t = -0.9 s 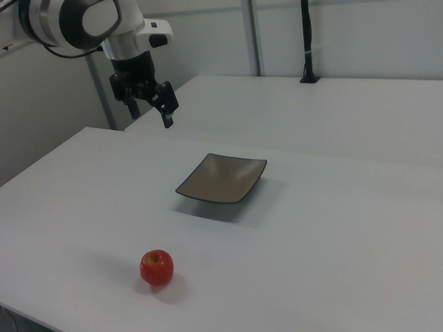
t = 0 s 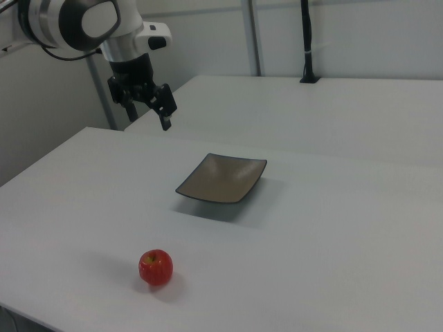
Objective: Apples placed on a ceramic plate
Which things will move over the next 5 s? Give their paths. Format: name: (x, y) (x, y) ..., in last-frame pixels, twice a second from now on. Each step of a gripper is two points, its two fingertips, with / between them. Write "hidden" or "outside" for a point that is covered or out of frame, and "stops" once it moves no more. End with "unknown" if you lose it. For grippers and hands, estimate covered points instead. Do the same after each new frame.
red apple: (156, 268) (156, 268) (156, 268) (156, 268) (156, 268) (156, 268) (156, 268) (156, 268) (158, 259) (160, 249) (168, 223)
gripper: (167, 128)/(136, 120) (157, 142)/(121, 138) (145, 165)/(106, 163) (139, 198)/(100, 197) (159, 229)/(122, 232) (172, 252)/(136, 258) (175, 266)/(139, 273) (176, 273)/(141, 280) (174, 276)/(146, 281) (176, 269)/(148, 274) (179, 211)/(151, 215)

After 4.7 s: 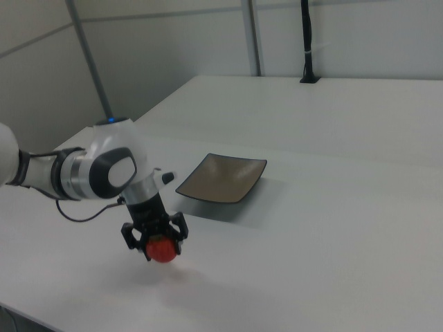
red apple: (161, 246) (172, 212) (183, 177) (194, 146) (214, 161) (219, 168) (220, 173) stops
gripper: (179, 254)/(152, 260) (175, 185)/(147, 189) (181, 161)/(154, 164) (211, 153)/(186, 156) (232, 170)/(210, 170) (231, 179)/(210, 179) (230, 181)/(209, 181) (233, 181)/(208, 181) (233, 175)/(207, 175) (223, 146)/(197, 145) (184, 118)/(157, 115)

